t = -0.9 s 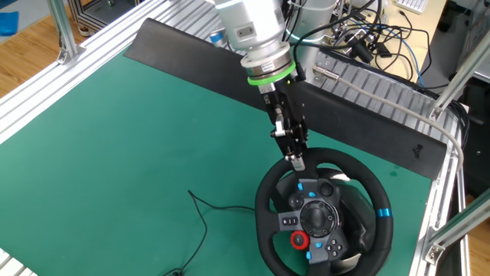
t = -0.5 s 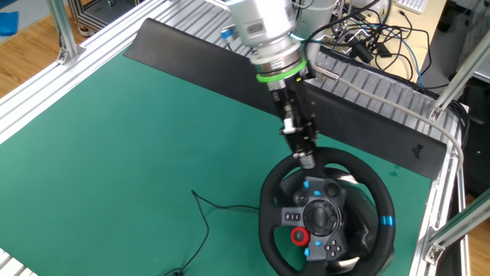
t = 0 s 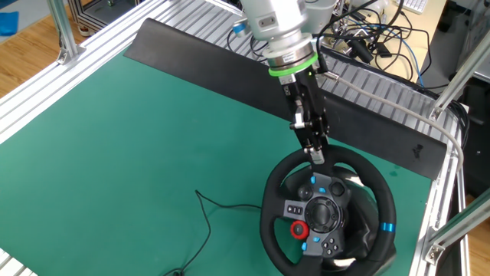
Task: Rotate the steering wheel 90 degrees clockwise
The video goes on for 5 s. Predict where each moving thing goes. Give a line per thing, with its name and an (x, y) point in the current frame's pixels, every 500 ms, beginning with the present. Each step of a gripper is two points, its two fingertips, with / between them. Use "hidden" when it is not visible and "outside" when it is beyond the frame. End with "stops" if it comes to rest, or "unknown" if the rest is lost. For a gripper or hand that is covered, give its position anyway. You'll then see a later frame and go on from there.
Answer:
black gaming steering wheel: (328, 212) (330, 211) (332, 210) (332, 210) (333, 211) (334, 211) (336, 211) (337, 210) stops
gripper: (325, 161)/(330, 151) (332, 159)/(338, 149) (335, 159)/(342, 149) (334, 159)/(342, 149) (335, 159)/(339, 149) (339, 157)/(339, 146) (342, 156)/(341, 145) (341, 155)/(342, 144) (342, 154)/(341, 144) (346, 152)/(342, 142) (348, 151)/(342, 143)

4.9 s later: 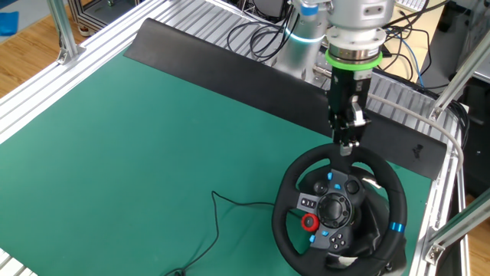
gripper: (348, 152)/(342, 142) (348, 151)/(342, 143) (345, 149)/(341, 144) (332, 157)/(332, 157) (330, 167)/(330, 167) (329, 163)/(329, 163) (324, 159)/(324, 159) (321, 160)/(321, 160) (314, 155)/(314, 155) (304, 156)/(304, 156) (290, 154)/(290, 154)

